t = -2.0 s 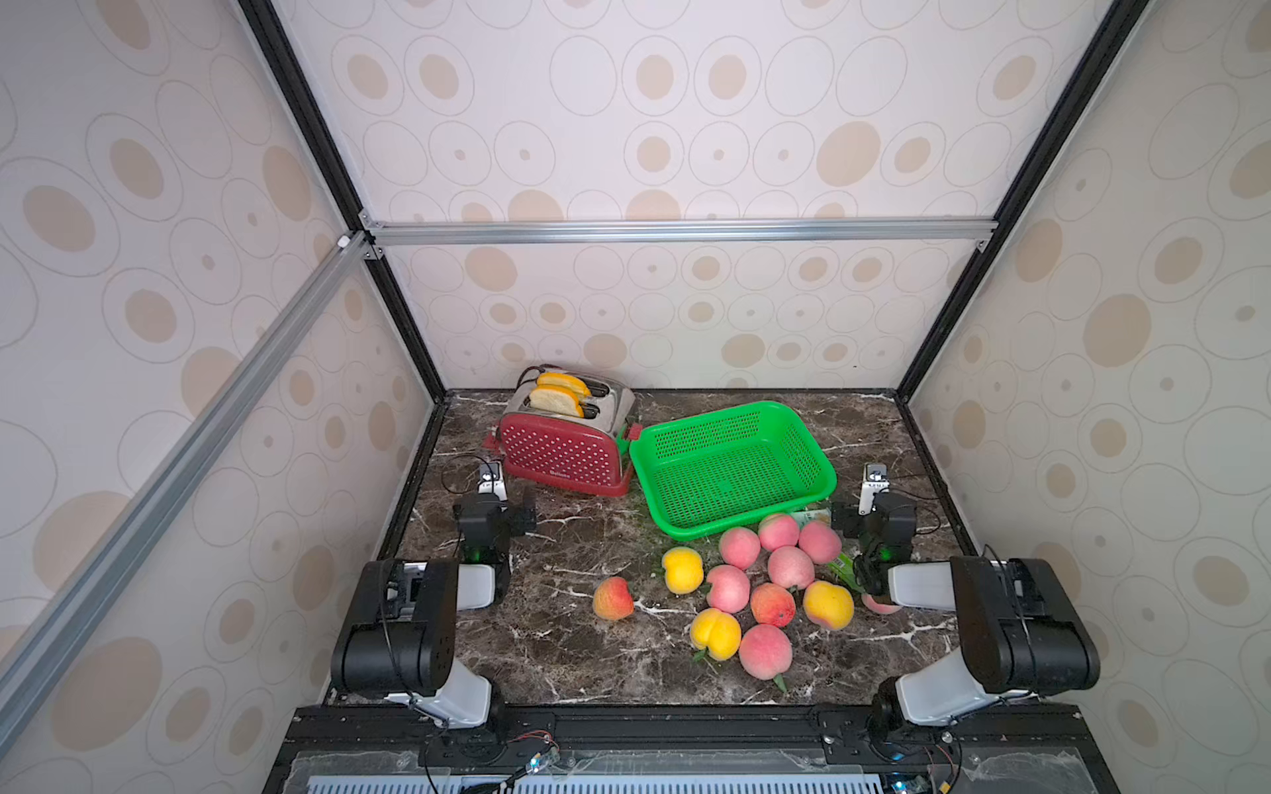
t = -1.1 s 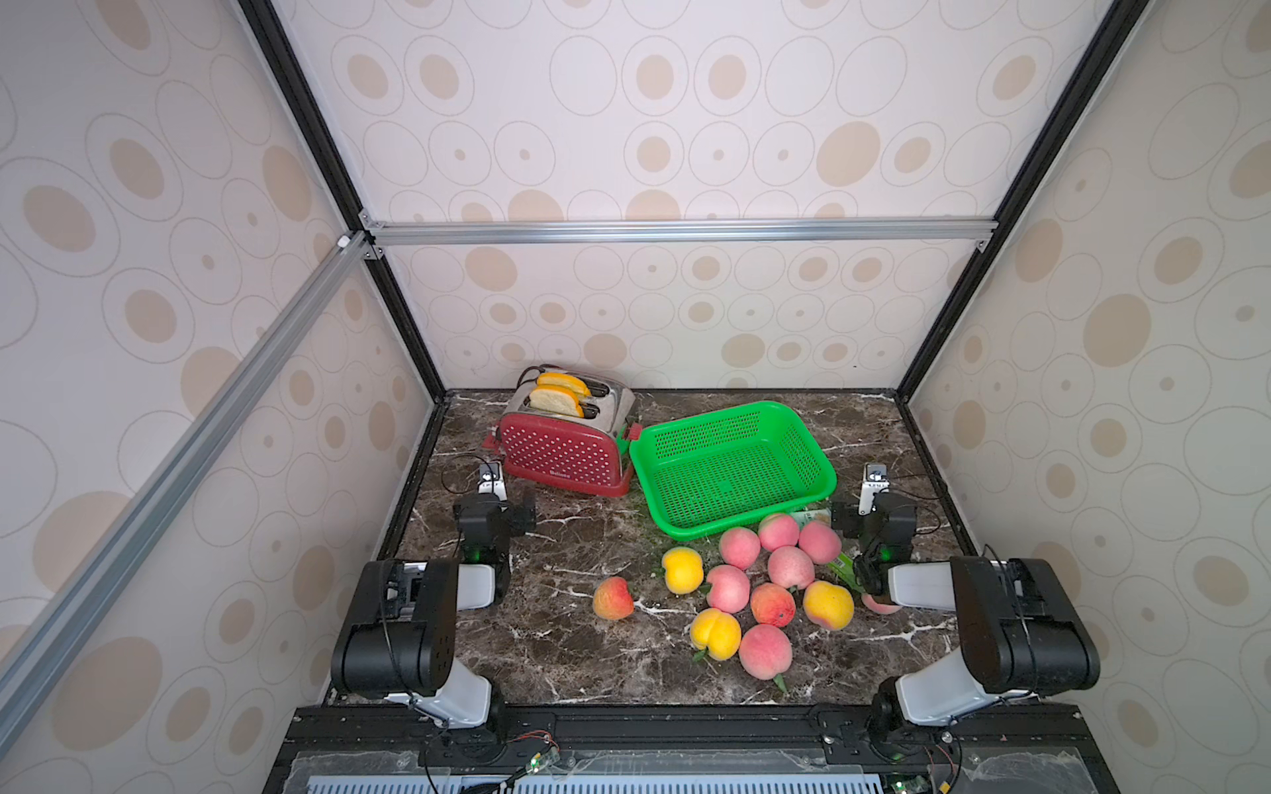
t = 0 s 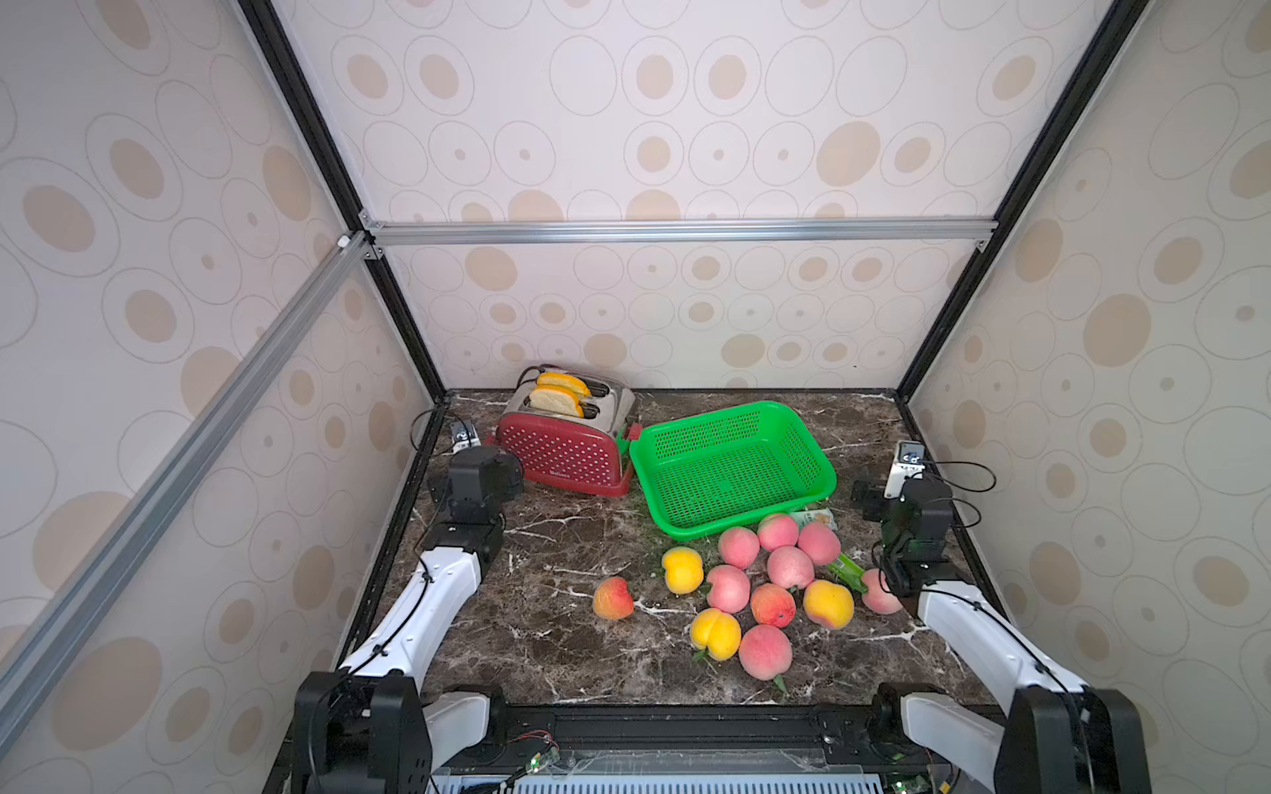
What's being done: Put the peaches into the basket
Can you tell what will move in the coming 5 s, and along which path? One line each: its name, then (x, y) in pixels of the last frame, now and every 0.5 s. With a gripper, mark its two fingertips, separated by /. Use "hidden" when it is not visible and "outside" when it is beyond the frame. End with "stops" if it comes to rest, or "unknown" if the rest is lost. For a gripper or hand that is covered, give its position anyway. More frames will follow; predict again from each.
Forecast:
orange-red peach: (614, 599) (614, 599) (614, 599) hidden hidden hidden hidden hidden hidden (704, 496) (699, 504)
robot's left gripper: (452, 474)/(504, 459) (531, 501)/(587, 497) (569, 588)/(623, 595) (588, 600)/(640, 607) (591, 600)/(640, 608) (602, 600)/(637, 606) (600, 596)/(634, 600) (653, 505)/(689, 512) (698, 470)/(730, 479) (692, 489)/(723, 500) (689, 492)/(722, 505)
robot's right gripper: (863, 470)/(919, 480) (835, 491)/(888, 495) (780, 576)/(825, 558) (758, 621)/(797, 592) (745, 621)/(782, 589) (744, 621)/(779, 587) (751, 614)/(789, 581) (763, 605)/(805, 575) (778, 601)/(823, 575) stops

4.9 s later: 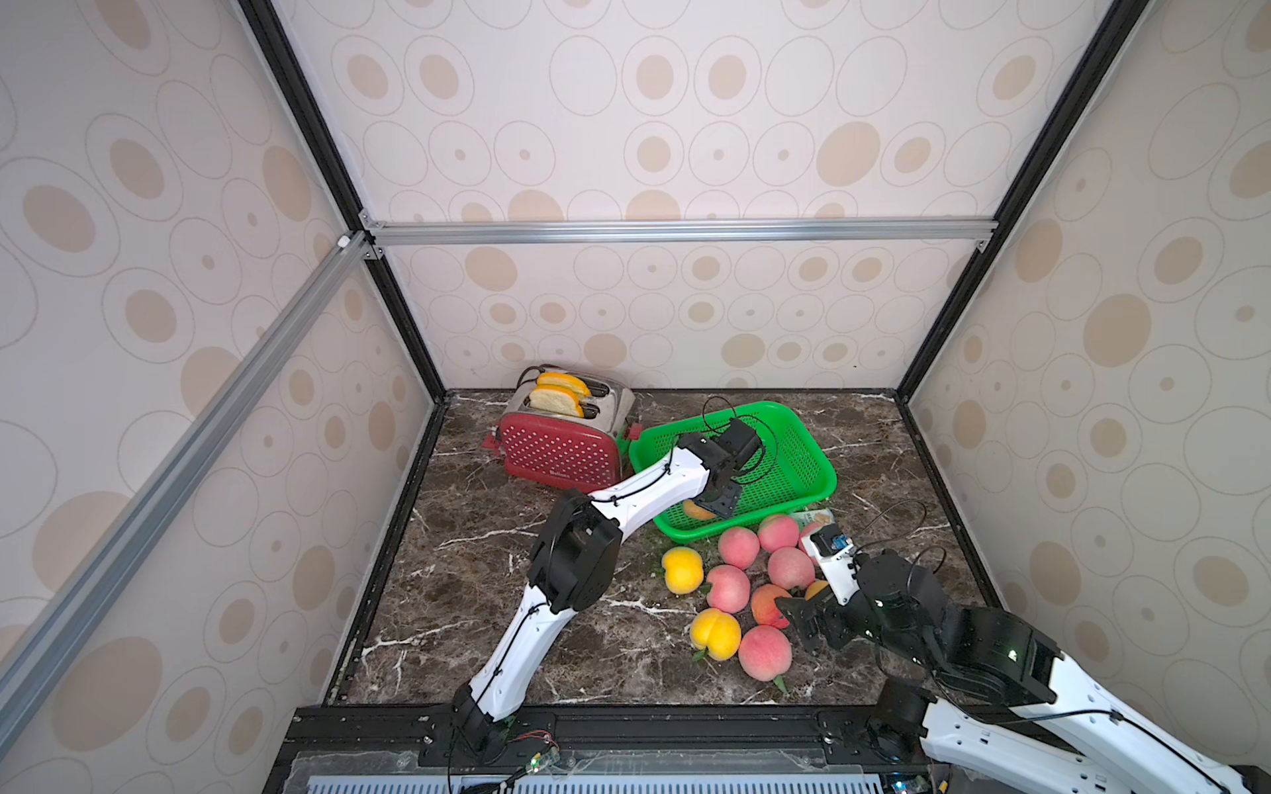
pink peach: (765, 651) (765, 651) (765, 651) (765, 651) (765, 651) (765, 651) (767, 645) (767, 626) (767, 607) (767, 546) (767, 477)
robot's left gripper: (688, 493)/(721, 506) (684, 491)/(719, 505) (655, 464)/(705, 482) (585, 545)/(638, 561) (574, 591)/(625, 605) (570, 619)/(620, 630) (574, 616)/(624, 628) (573, 612)/(623, 622) (577, 606)/(627, 617) (585, 592)/(636, 603) (587, 583)/(638, 596)
robot's right gripper: (777, 601)/(822, 573) (775, 600)/(821, 573) (766, 607)/(812, 584) (752, 633)/(797, 610) (763, 657)/(812, 639) (741, 662)/(789, 643) (748, 664)/(791, 648) (752, 661)/(792, 646) (753, 633)/(795, 614) (767, 527)/(813, 510) (761, 464)/(802, 456)

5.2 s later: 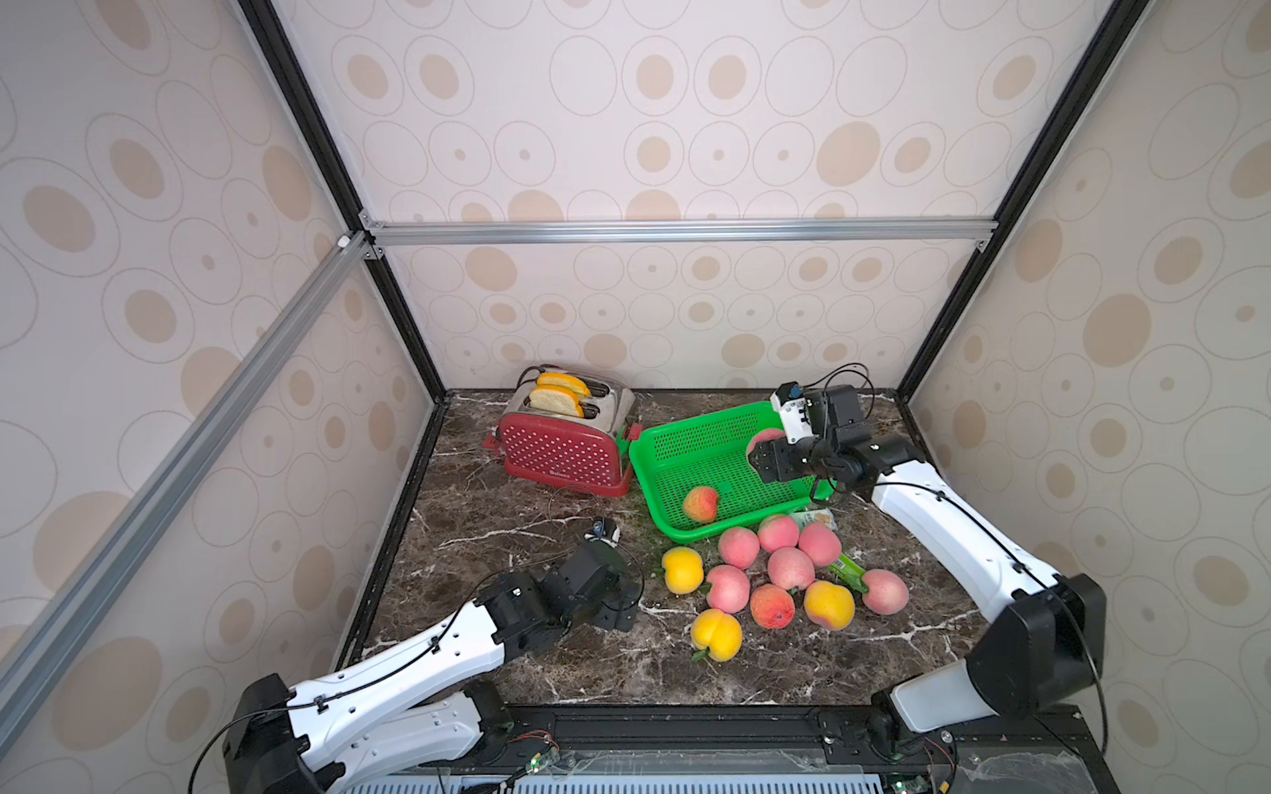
pink peach: (767, 449) (749, 457) (741, 472) stops
robot's left gripper: (586, 583)/(637, 596) (583, 581)/(635, 593) (582, 582)/(634, 595) (585, 581)/(636, 594) (585, 580)/(636, 593) (585, 580)/(636, 593) (593, 585)/(643, 601) (616, 587)/(664, 601) (646, 566)/(694, 576) (658, 557)/(706, 565) (659, 557)/(707, 566)
robot's right gripper: (751, 458)/(789, 453) (735, 460)/(770, 457) (726, 475)/(759, 472) (724, 474)/(756, 471) (723, 478)/(756, 476) (721, 478)/(760, 475) (734, 446)/(776, 442) (759, 515)/(803, 501) (770, 576)/(812, 561) (779, 594)/(819, 580) (764, 613)/(797, 595)

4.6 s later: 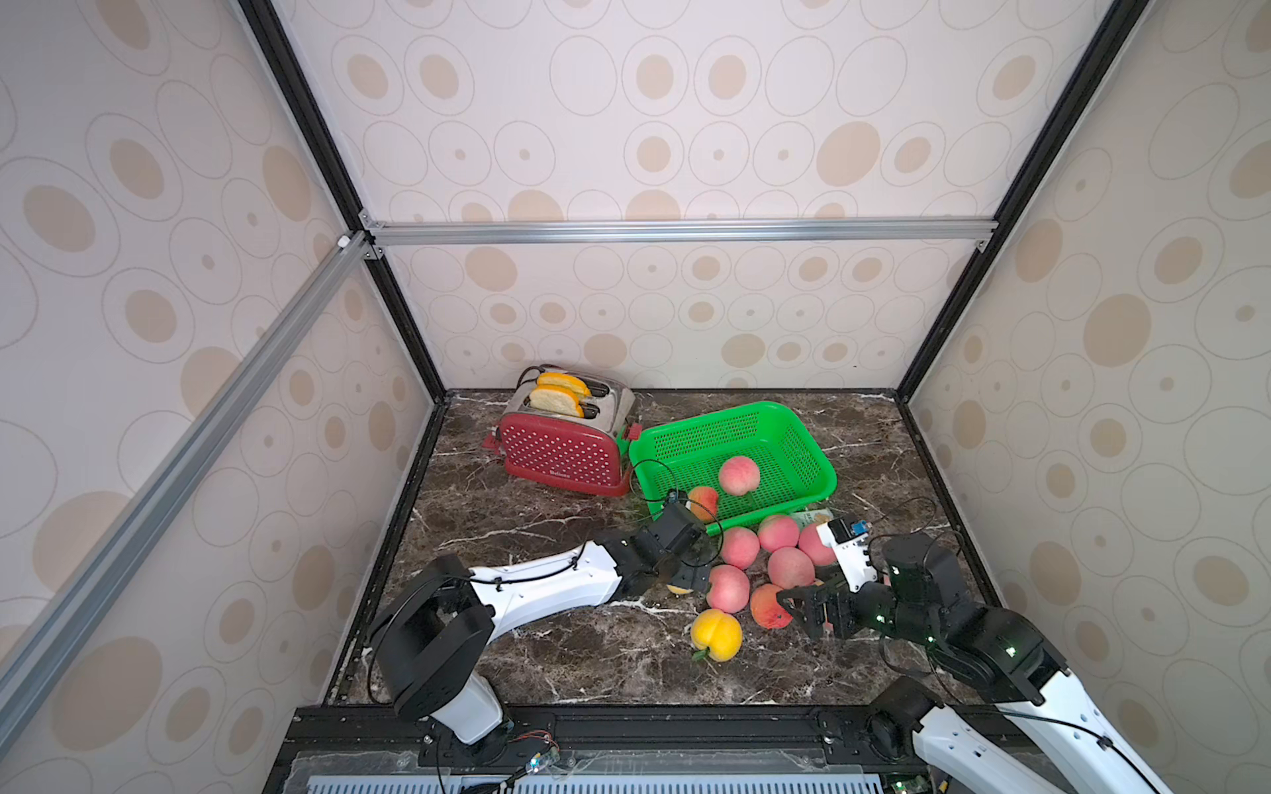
yellow peach: (681, 570) (681, 570) (681, 570) (681, 570) (677, 563) (680, 537) hidden hidden (692, 458) (685, 464) (681, 466)
robot's left gripper: (659, 556)/(707, 565) (659, 559)/(707, 568) (662, 561)/(707, 571) (665, 563)/(705, 571) (666, 556)/(704, 563) (650, 543)/(690, 551) (681, 485)/(722, 497) (689, 461)/(727, 472) (673, 448)/(709, 456) (667, 456)/(703, 464) (663, 455)/(700, 463)
robot's right gripper: (778, 595)/(817, 581) (763, 615)/(795, 596) stops

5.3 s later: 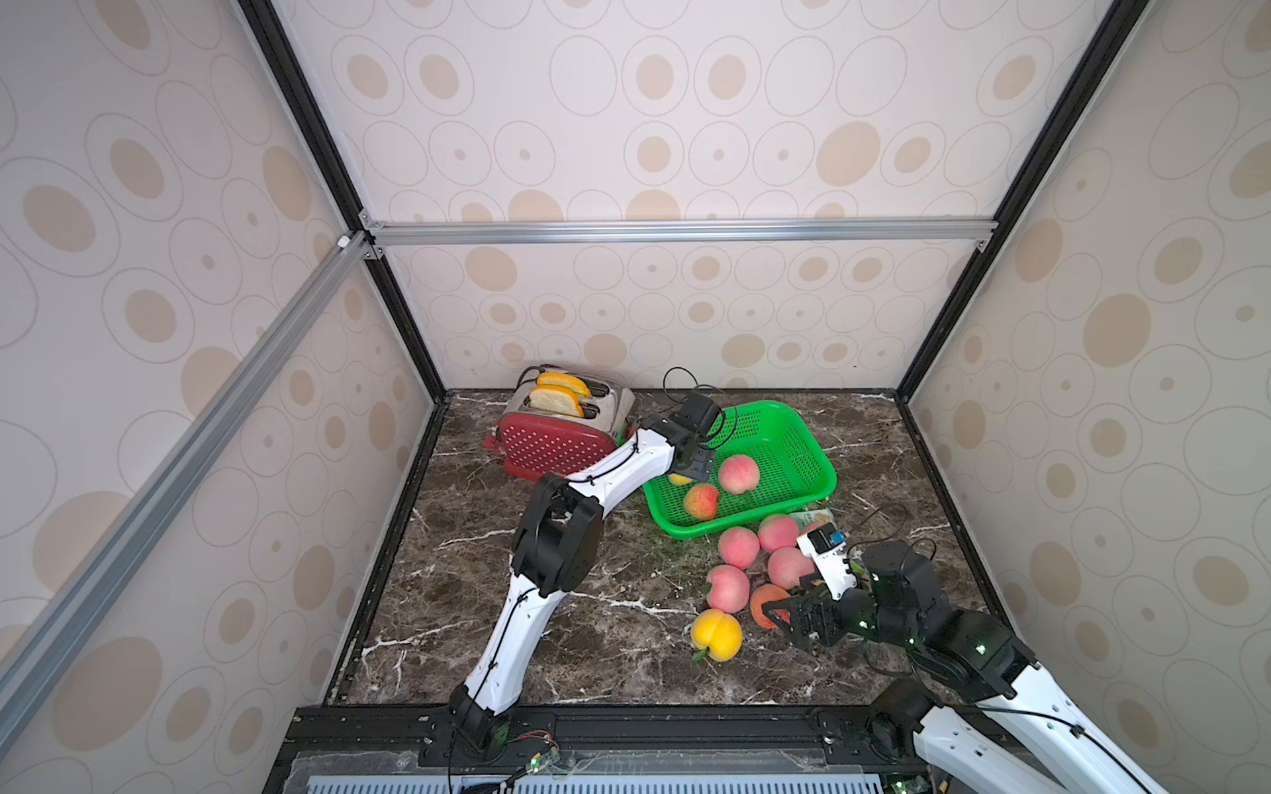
yellow peach: (715, 635) (715, 635) (715, 635) (715, 635) (715, 635) (715, 635) (715, 635) (714, 634) (718, 628) (730, 589) (747, 507)
robot's left gripper: (662, 458)/(699, 466) (653, 452)/(699, 465) (600, 509)/(651, 521) (558, 557)/(611, 566) (565, 566)/(618, 576) (579, 588)/(631, 603) (579, 594)/(631, 608) (582, 594)/(633, 608) stops
robot's right gripper: (764, 607)/(799, 588) (756, 617)/(791, 599) (735, 649)/(776, 620) (709, 648)/(750, 618) (701, 650)/(742, 621) (704, 648)/(744, 621) (702, 654)/(741, 628) (705, 650)/(738, 629) (709, 646)/(739, 626) (720, 619)/(752, 597) (738, 523)/(773, 509)

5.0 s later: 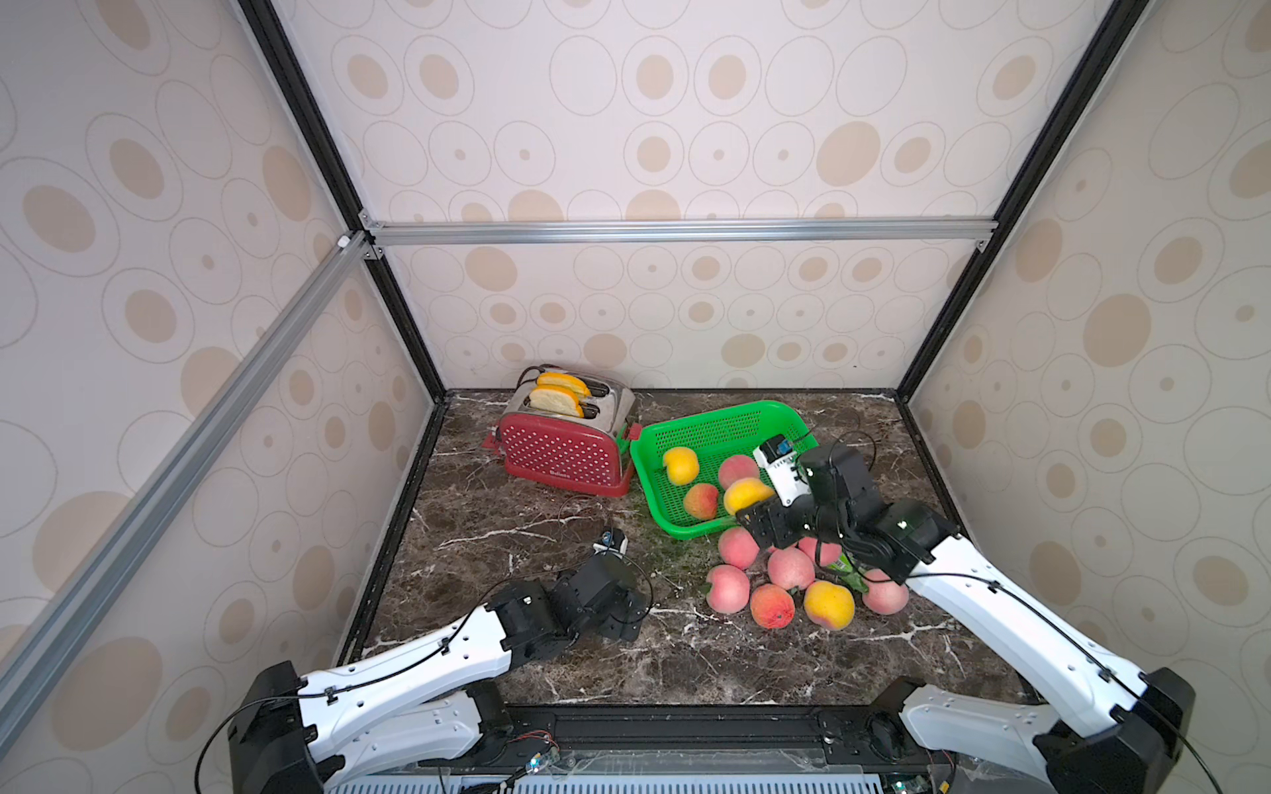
yellow peach: (749, 500) (742, 446) (732, 439) (723, 436) (716, 449) stops
robot's left gripper: (592, 590)/(643, 605) (609, 587)/(658, 606) (625, 578)/(671, 601) (624, 578)/(671, 604) (625, 576)/(671, 603) (625, 576)/(671, 603) (630, 576)/(676, 602) (650, 577)/(696, 601) (671, 582)/(718, 605) (700, 570)/(745, 595) (712, 570)/(757, 595)
robot's right gripper: (738, 516)/(773, 502) (732, 456)/(763, 449) (724, 448)/(753, 443) (713, 445)/(741, 441) (709, 453)/(736, 449) (708, 453)/(739, 449) (729, 461)/(767, 454) (752, 528)/(793, 519) (775, 572)/(816, 564) (776, 607)/(815, 598) (786, 619)/(824, 613)

